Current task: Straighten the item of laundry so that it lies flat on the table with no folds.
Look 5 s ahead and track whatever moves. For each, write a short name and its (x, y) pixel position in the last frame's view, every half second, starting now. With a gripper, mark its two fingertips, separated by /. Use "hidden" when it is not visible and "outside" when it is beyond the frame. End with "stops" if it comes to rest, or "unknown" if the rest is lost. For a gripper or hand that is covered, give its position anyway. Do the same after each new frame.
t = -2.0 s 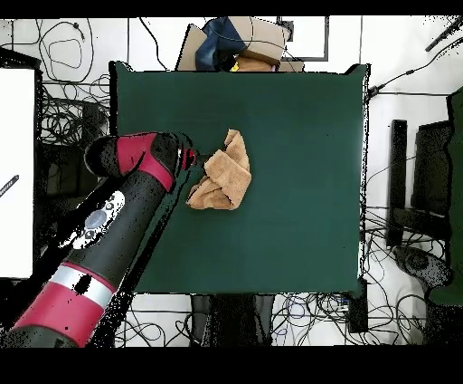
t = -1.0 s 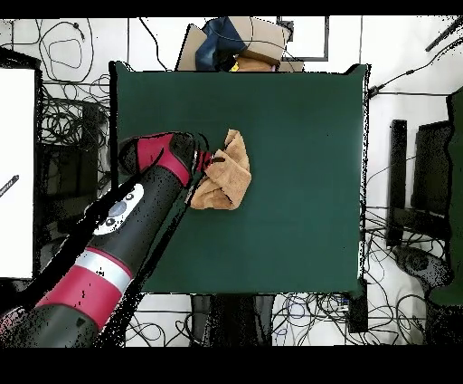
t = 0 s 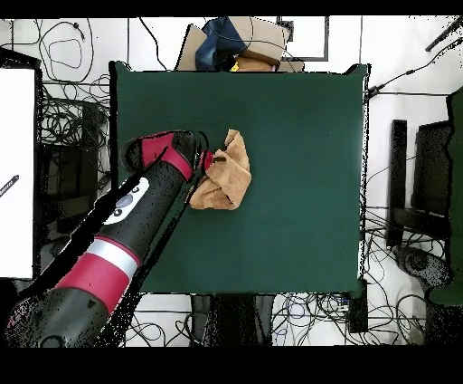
tan towel: (225, 176) (225, 176) (225, 176) (225, 176) (225, 176) (224, 175) (225, 175) (226, 174) (221, 167) (216, 154) (218, 144)
gripper: (212, 153)/(222, 156) (213, 154)/(223, 157) (213, 153)/(223, 156) (213, 153)/(223, 156) (213, 153)/(223, 156) (215, 154)/(221, 156) (218, 155)/(218, 155) (218, 153)/(218, 153) (228, 140)/(228, 140) (238, 128)/(238, 128) (239, 125)/(239, 125)

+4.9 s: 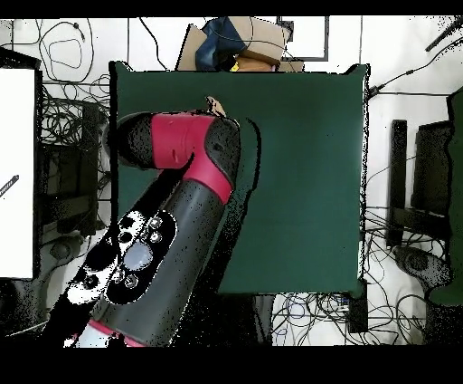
tan towel: (216, 146) (227, 135) (253, 125) (288, 132) (312, 134) (320, 137) (322, 134) (318, 130) (308, 125) (307, 127) (310, 134)
gripper: (238, 125)/(238, 125) (243, 128)/(243, 128) (272, 130)/(272, 130) (325, 133)/(325, 133) (360, 137)/(360, 137) (364, 132)/(364, 132) (376, 125)/(376, 125) (380, 112)/(380, 112) (367, 103)/(367, 103) (361, 106)/(361, 106) (361, 114)/(361, 114)

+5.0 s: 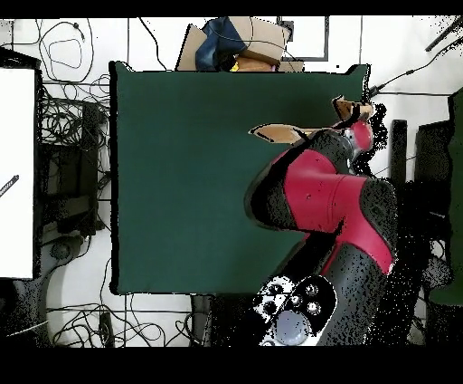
tan towel: (310, 134) (330, 133) (349, 129) (344, 122) (331, 112) (313, 105) (307, 102) (306, 98) (302, 91) (295, 97) (294, 104)
gripper: (361, 114)/(361, 114) (381, 113)/(381, 113) (423, 104)/(423, 104) (439, 88)/(439, 88) (409, 69)/(409, 69) (377, 67)/(377, 67) (363, 69)/(363, 69) (360, 65)/(360, 65) (358, 55)/(358, 55) (345, 64)/(345, 64) (329, 75)/(329, 75)

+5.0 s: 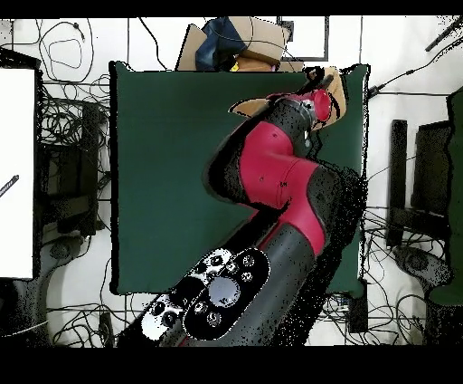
tan towel: (294, 104) (300, 112) (304, 125) (309, 140) (312, 154) (315, 161) (315, 166) (314, 172) (313, 174) stops
gripper: (328, 75)/(328, 75) (322, 95)/(322, 95) (328, 122)/(328, 122) (331, 146)/(331, 146) (337, 171)/(337, 171) (341, 182)/(341, 182) (333, 183)/(333, 183) (323, 185)/(323, 185) (321, 193)/(321, 193) (317, 200)/(317, 200) (320, 204)/(320, 204)

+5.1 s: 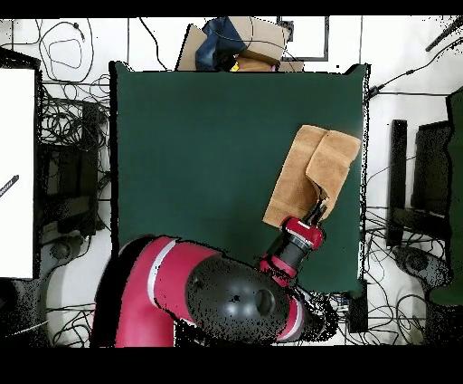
tan towel: (311, 177) (312, 179) (312, 180) (312, 181) (310, 181) (311, 182) (313, 183) (321, 188) (323, 191) stops
gripper: (320, 204)/(320, 204) (330, 213)/(330, 213) (336, 222)/(336, 222) (335, 225)/(335, 225) (330, 225)/(330, 225) (332, 227)/(332, 227) (338, 234)/(338, 234) (348, 246)/(348, 246) (352, 255)/(352, 255) (354, 256)/(354, 256) (350, 254)/(350, 254)

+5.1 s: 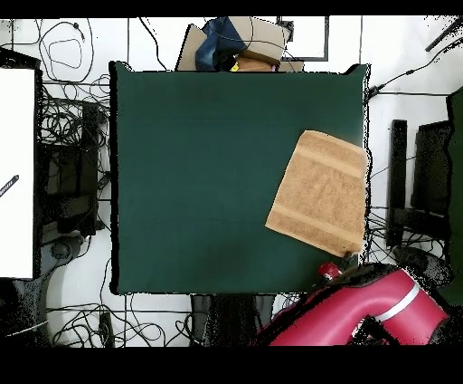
gripper: (350, 253)/(350, 253) (345, 245)/(351, 249) (341, 243)/(351, 251) (340, 240)/(351, 248) (335, 232)/(348, 240) (339, 233)/(354, 242) (316, 225)/(331, 232) (301, 225)/(316, 228) (302, 210)/(317, 213) (291, 185)/(306, 186) (287, 182)/(302, 181)

